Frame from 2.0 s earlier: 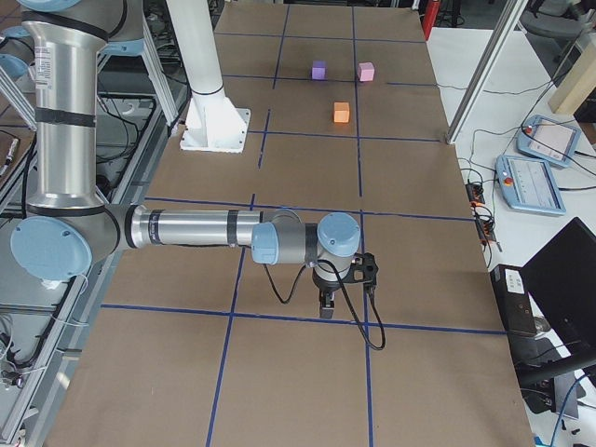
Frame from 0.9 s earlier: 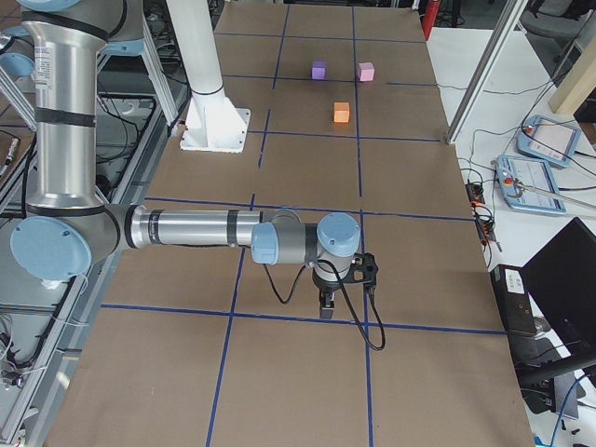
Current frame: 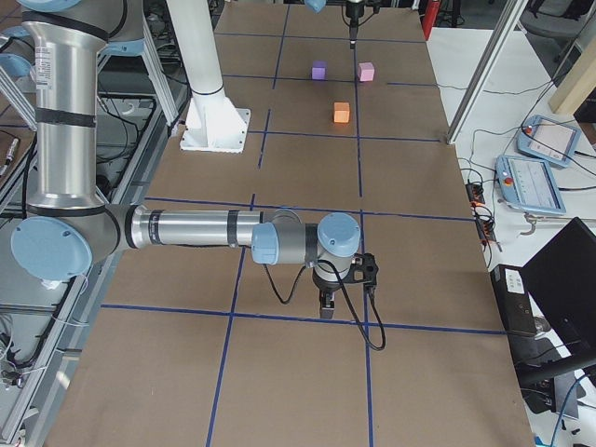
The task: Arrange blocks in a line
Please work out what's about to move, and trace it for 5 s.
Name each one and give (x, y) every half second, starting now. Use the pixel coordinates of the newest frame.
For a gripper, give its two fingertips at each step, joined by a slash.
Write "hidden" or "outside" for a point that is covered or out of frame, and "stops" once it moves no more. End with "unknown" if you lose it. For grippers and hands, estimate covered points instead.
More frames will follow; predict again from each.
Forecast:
orange block: (342, 113) (342, 113) (342, 113) (342, 113) (342, 113) (342, 113) (342, 111) (341, 95) (341, 79) (341, 65) (343, 65)
robot's left gripper: (349, 43)/(348, 51) (339, 62)/(338, 71) (338, 77)/(339, 88) (336, 95)/(338, 107) (335, 101)/(337, 113) (336, 106)/(338, 118) (334, 110)/(336, 120) (340, 103)/(342, 109) (335, 76)/(337, 82) (334, 64)/(334, 70) (337, 62)/(337, 67)

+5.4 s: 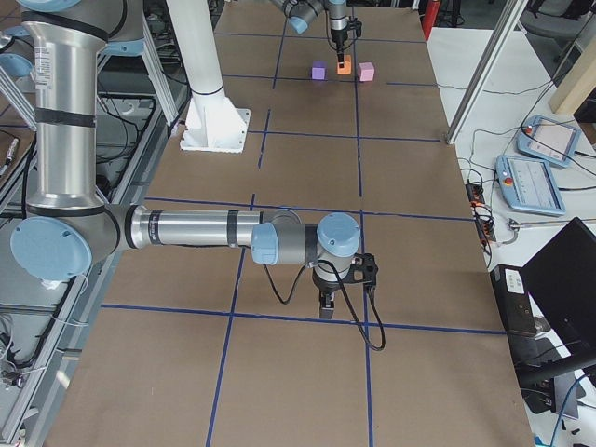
robot's left gripper: (337, 64)/(337, 70) (337, 65)/(337, 71) (337, 66)/(336, 71) (336, 66)/(336, 72) (335, 66)/(334, 73) (336, 63)/(335, 73) (352, 43)/(350, 52) (362, 11)/(358, 21) outside/(346, 4) outside/(333, 4) outside/(332, 4)

